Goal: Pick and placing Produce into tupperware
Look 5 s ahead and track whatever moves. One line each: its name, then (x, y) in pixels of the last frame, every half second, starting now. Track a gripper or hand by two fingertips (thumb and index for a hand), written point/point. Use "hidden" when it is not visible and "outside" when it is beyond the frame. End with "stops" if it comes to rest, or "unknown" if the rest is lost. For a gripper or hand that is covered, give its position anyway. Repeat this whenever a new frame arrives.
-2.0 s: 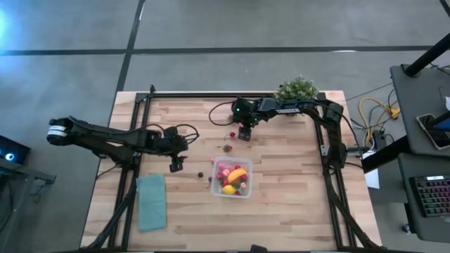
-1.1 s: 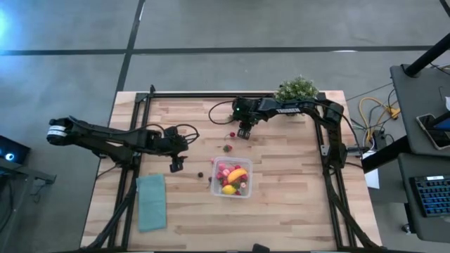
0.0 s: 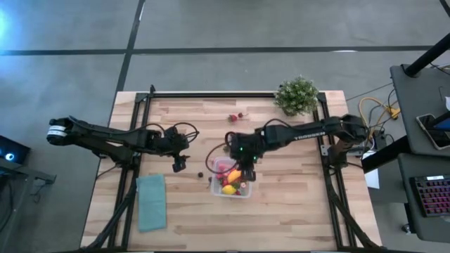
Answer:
robot's left gripper: (187, 146)/(190, 156) (187, 151)/(189, 161) (187, 150)/(188, 160) (187, 138)/(189, 148) (196, 134)/(198, 144) (220, 117)/(221, 126) (231, 114)/(232, 122) stops
robot's right gripper: (238, 169)/(238, 164) (235, 171)/(239, 164) (227, 141)/(232, 132) (242, 120)/(246, 111) (245, 117)/(248, 108) (249, 109)/(255, 101) (253, 104)/(259, 96) stops

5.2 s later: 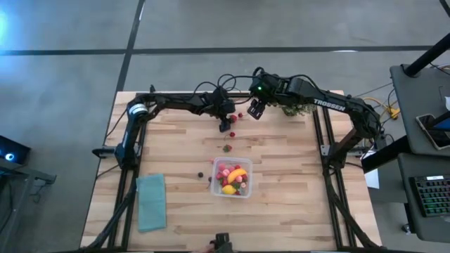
red strawberry: (233, 118) (233, 117) (228, 132) (223, 147) (218, 162) (223, 167) (227, 166) stops
hand on the right: outside outside outside outside outside outside outside outside (277, 250)/(278, 244) (269, 247)/(267, 240) (268, 246)/(266, 239)
robot's left gripper: (233, 113)/(235, 121) (234, 114)/(234, 118) (233, 109)/(234, 114) (230, 130)/(229, 136) (219, 159)/(218, 165) (225, 164)/(225, 170) (223, 156)/(227, 167) (215, 146)/(220, 156) (187, 129)/(195, 138) stops
robot's right gripper: (253, 102)/(259, 94) (254, 102)/(260, 94) (254, 102)/(260, 94) (254, 100)/(260, 93) (255, 95)/(264, 90) (256, 96)/(264, 90) (257, 107)/(264, 100) (251, 116)/(254, 107) (247, 112)/(248, 103) (241, 116)/(243, 108) (242, 119)/(243, 112)

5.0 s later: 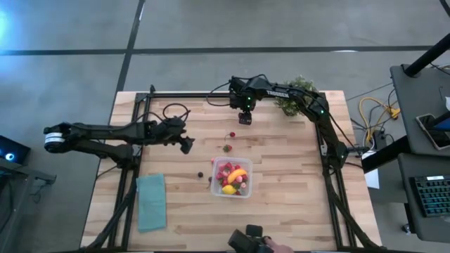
robot's left gripper: (187, 132)/(194, 139) (187, 128)/(195, 135) (187, 127)/(195, 135) (187, 127)/(195, 134) (190, 126)/(198, 133) (191, 126)/(198, 133) (194, 134)/(200, 140) (198, 135)/(203, 144) (222, 135)/(223, 147) (234, 131)/(234, 142) (233, 130)/(234, 138)
robot's right gripper: (242, 119)/(243, 112) (241, 120)/(242, 112) (240, 117)/(240, 112) (240, 116)/(240, 114) (239, 114)/(240, 112) (240, 149)/(240, 146) (238, 170)/(238, 165) (232, 163)/(233, 152) (246, 118)/(255, 109) (259, 119)/(269, 111) (261, 121)/(270, 113)

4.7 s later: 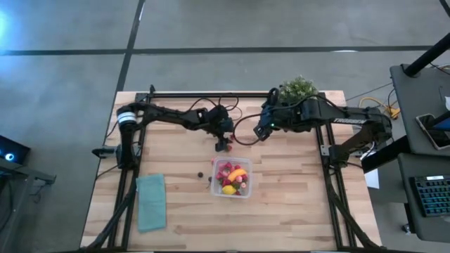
red cherry: (232, 136) (232, 136) hidden hidden hidden (225, 159) (227, 169) (226, 173) stops
robot's left gripper: (233, 132)/(233, 142) (233, 131)/(233, 138) (234, 135)/(234, 142) (236, 134)/(236, 140) (234, 135)/(234, 138) (228, 149)/(227, 152) (226, 174)/(226, 179) (220, 168)/(221, 179) (202, 146)/(205, 158) (189, 146)/(193, 156) (185, 146)/(190, 156)
robot's right gripper: (260, 121)/(270, 113) (261, 120)/(271, 113) (261, 120)/(271, 112) (261, 120)/(271, 113) (261, 120)/(271, 113) (262, 126)/(271, 118) (262, 138)/(269, 128) (256, 142)/(262, 132) (248, 144)/(252, 135) (236, 147)/(240, 138) (234, 153)/(235, 145)

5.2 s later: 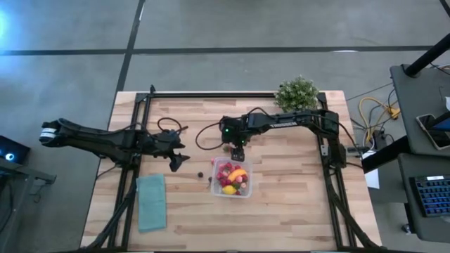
robot's right gripper: (232, 153)/(232, 144) (228, 151)/(228, 142) (227, 152)/(228, 143) (228, 152)/(229, 144) (228, 150)/(229, 145) (223, 147)/(224, 143) (224, 149)/(226, 142) (224, 152)/(226, 142) (222, 151)/(223, 142) stops

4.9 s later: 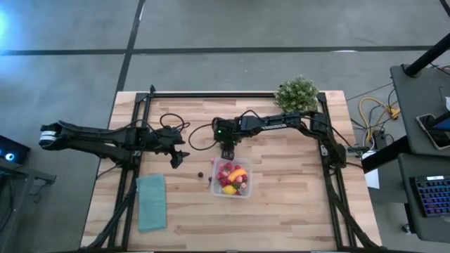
strawberry with green leaves: hidden (222, 138) hidden hidden hidden hidden hidden (245, 174) stops
robot's left gripper: (186, 143)/(190, 153) (186, 143)/(190, 153) (187, 143)/(191, 153) (193, 145)/(196, 155) (197, 153)/(199, 164) (199, 152)/(199, 164) (203, 152)/(203, 164) (210, 154)/(210, 166) (212, 155)/(212, 166) stops
robot's right gripper: (223, 147)/(223, 143) (221, 143)/(223, 138) (233, 157)/(234, 151) (242, 177)/(243, 169) (234, 173)/(240, 163) (225, 174)/(231, 163) (235, 170)/(237, 161) (256, 153)/(255, 144) (263, 151)/(262, 143) (273, 147)/(271, 139) (277, 151)/(275, 143)

